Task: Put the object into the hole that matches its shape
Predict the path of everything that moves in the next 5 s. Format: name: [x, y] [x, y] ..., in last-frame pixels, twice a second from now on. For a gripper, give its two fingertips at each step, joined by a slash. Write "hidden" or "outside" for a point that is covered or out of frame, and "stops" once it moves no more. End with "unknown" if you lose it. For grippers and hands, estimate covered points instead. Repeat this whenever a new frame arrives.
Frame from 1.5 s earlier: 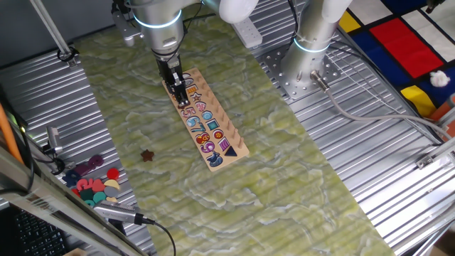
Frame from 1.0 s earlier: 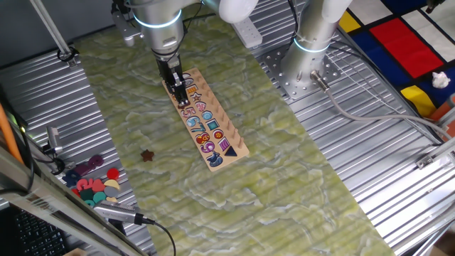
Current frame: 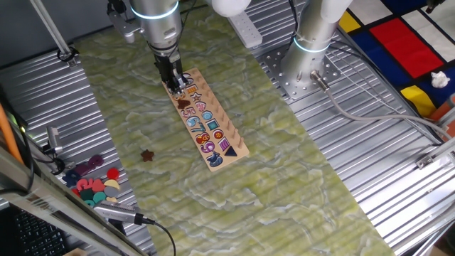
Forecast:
gripper: [178, 95]/[175, 92] [177, 94]/[177, 94] [161, 105]/[161, 105] [146, 128]/[146, 128] [145, 142]/[145, 142] [147, 142]/[147, 142] [146, 144]/[146, 144] [149, 145]/[146, 141] [149, 156]/[143, 147] [150, 158]/[144, 149] [151, 161]/[144, 148]

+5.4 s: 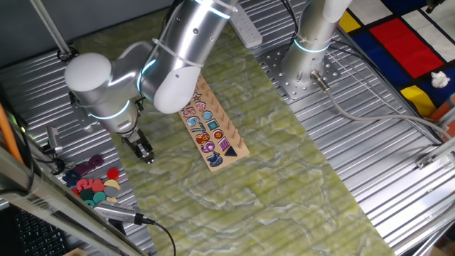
brown star piece: [147, 156] [147, 156] [147, 156] [144, 150] [153, 135] [164, 117] [175, 98] [184, 91] [189, 89] stops
gripper: [151, 160]/[145, 149] [151, 160]/[146, 151] [151, 160]/[146, 151] [148, 156]/[143, 148] [152, 142]/[146, 135] [165, 123]/[159, 116] [177, 101]/[171, 95] [184, 95]/[178, 89] [191, 93]/[185, 87] stops

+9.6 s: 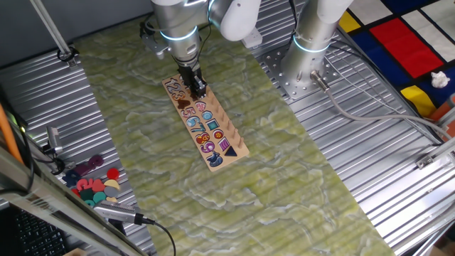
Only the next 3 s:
gripper: [200, 98]/[194, 92] [199, 100]/[194, 94] [200, 98]/[194, 93] [199, 99]/[190, 89] [185, 100]/[178, 90] [177, 119]/[177, 119] [175, 135]/[175, 135]

